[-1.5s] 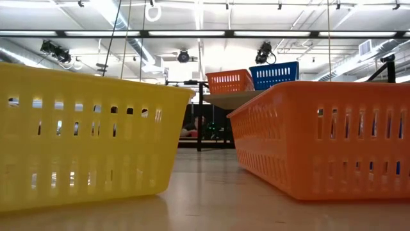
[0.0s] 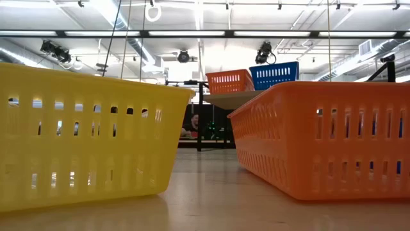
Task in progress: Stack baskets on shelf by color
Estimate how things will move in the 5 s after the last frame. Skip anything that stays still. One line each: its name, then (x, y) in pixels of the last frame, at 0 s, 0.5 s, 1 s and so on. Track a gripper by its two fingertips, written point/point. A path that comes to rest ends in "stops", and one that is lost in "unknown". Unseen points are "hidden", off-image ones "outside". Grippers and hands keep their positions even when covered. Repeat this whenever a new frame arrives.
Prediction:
small yellow basket: hidden hidden (344, 17) (345, 38) (346, 64) (344, 71) stops
robot's right gripper: outside outside (364, 3)/(364, 3) (356, 44)/(356, 44) (365, 63)/(364, 64) (352, 67)/(351, 68) (351, 49)/(350, 52) outside outside outside outside

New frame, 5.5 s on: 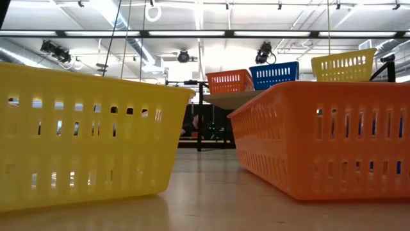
small blue basket: (375, 144) (375, 144) (377, 143) (380, 141) (389, 130) (351, 14) (275, 18) (278, 33) (280, 49) (280, 63) (279, 75)
robot's right gripper: outside outside outside outside outside outside (281, 12)/(281, 12) (275, 47)/(275, 48) (286, 52)/(286, 52) (285, 51)/(285, 53) (281, 46)/(281, 49)

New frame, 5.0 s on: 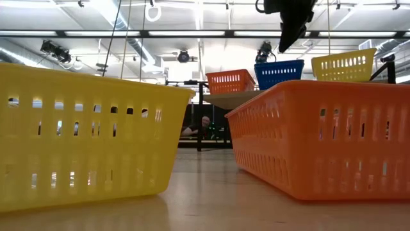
large yellow basket: (83, 136) (83, 136) (83, 136) (83, 136) (83, 136) (83, 136) (83, 136) (83, 136) (83, 136) (83, 136) (95, 137)
robot's right gripper: (281, 46)/(281, 49) (287, 59)/(287, 64) (290, 66)/(290, 69) (288, 66)/(289, 69) (288, 37)/(289, 44) outside outside outside outside outside outside

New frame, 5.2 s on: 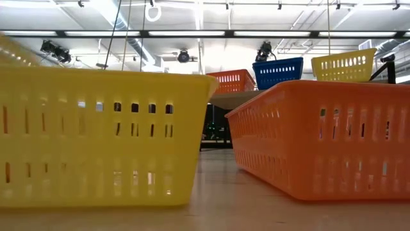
small yellow basket: (3, 80) (106, 10) (145, 0) (157, 0) (167, 0) (178, 0) (196, 0) (233, 0) (292, 0) (323, 18) (345, 40)
robot's right gripper: outside outside outside outside outside outside/(207, 6) (205, 1)/(206, 1) outside (299, 3)/(299, 4) (332, 29)/(332, 30) (343, 35)/(343, 35)

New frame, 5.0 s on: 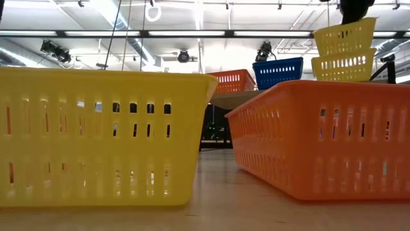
small yellow basket: (345, 40) (344, 49) (342, 58) (341, 65) stops
robot's right gripper: (343, 35)/(343, 35) (337, 43)/(337, 43) (335, 44)/(336, 46) (332, 28)/(335, 36) (344, 0)/(349, 13) (340, 10)/(351, 19) (352, 25)/(367, 29) (347, 30)/(364, 32) (353, 44)/(371, 44) (350, 44)/(368, 45) (329, 11)/(343, 20)

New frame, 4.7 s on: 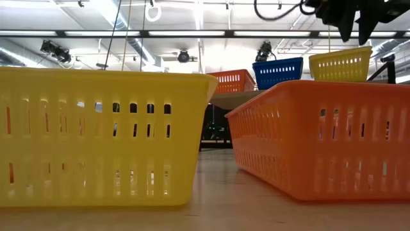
robot's right gripper: (351, 37)/(367, 39) outside outside outside/(341, 17) outside/(352, 18) (371, 36)/(357, 51) (380, 3)/(362, 29) outside outside outside outside

